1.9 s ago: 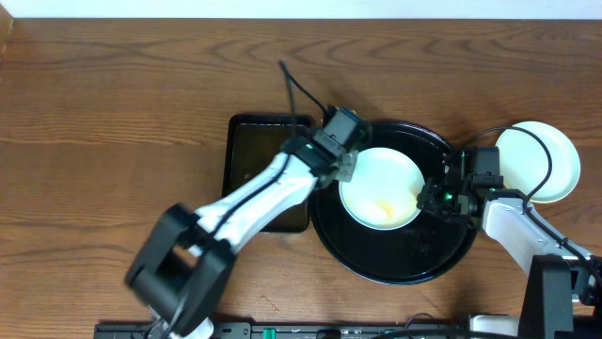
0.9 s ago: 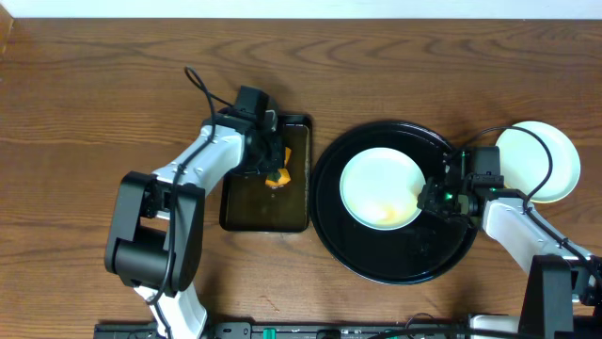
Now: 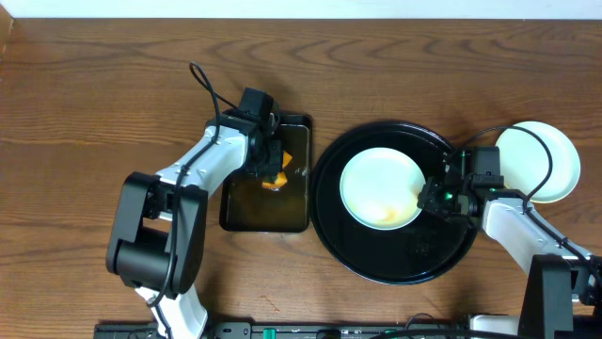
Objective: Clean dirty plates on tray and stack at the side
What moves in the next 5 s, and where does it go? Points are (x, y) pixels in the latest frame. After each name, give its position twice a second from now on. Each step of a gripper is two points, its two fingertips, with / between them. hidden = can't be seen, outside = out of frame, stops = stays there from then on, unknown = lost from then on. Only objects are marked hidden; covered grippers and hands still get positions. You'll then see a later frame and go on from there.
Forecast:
pale green plate: (382, 188) (364, 180) (360, 179) (360, 179) (359, 179) (357, 182) (363, 173) (387, 169) (409, 162) (422, 148) (434, 142)
robot's left gripper: (261, 165)/(274, 166) (239, 160)/(271, 161) stops
robot's right gripper: (421, 195)/(421, 195) (408, 175)/(408, 175) (403, 176)/(412, 178) (392, 172)/(408, 172) (393, 172)/(405, 172) (393, 175)/(393, 175) (404, 166)/(404, 166) (433, 167)/(433, 167) (459, 140)/(459, 140) (449, 126)/(449, 126) (454, 125)/(454, 125)

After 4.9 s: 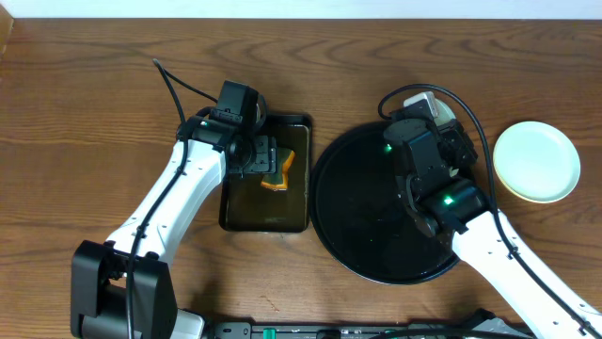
pale green plate: (432, 140) (444, 149) (483, 174) (495, 187) (495, 187) (497, 187) (500, 187) (507, 188) (525, 170) (535, 159) (536, 161)
robot's right gripper: (455, 124)/(455, 124) (466, 142)/(466, 142) (558, 165)/(558, 165) (517, 201)/(519, 202) (451, 199)/(455, 201) (432, 184)/(448, 185) (448, 197)/(462, 196) (463, 192)/(463, 192) (479, 166)/(479, 166) (513, 143)/(516, 143) (468, 147)/(497, 151)

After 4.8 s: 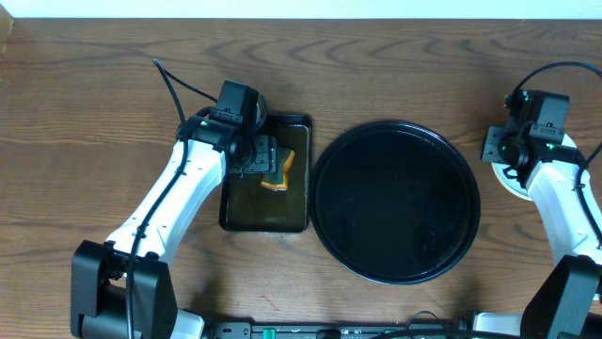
robot's left gripper: (238, 159)/(271, 160) (223, 161)/(257, 160) (199, 176)/(234, 173) (185, 183)/(224, 181) (170, 203)/(212, 202) stops
robot's right gripper: (489, 140)/(513, 143) (430, 159)/(472, 161) (421, 168)/(465, 167) (430, 179)/(479, 175) (433, 200)/(484, 196) (433, 201)/(484, 197) (440, 181)/(495, 175) (441, 184)/(496, 176) (437, 194)/(489, 191) stops

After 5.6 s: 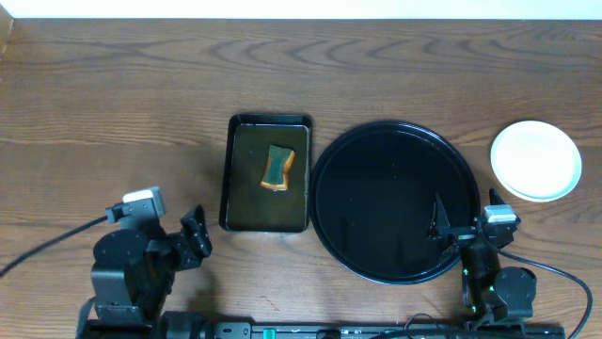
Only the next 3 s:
robot's left gripper: (158, 215)/(199, 209) (160, 214)/(197, 206) (163, 191)/(201, 188) stops

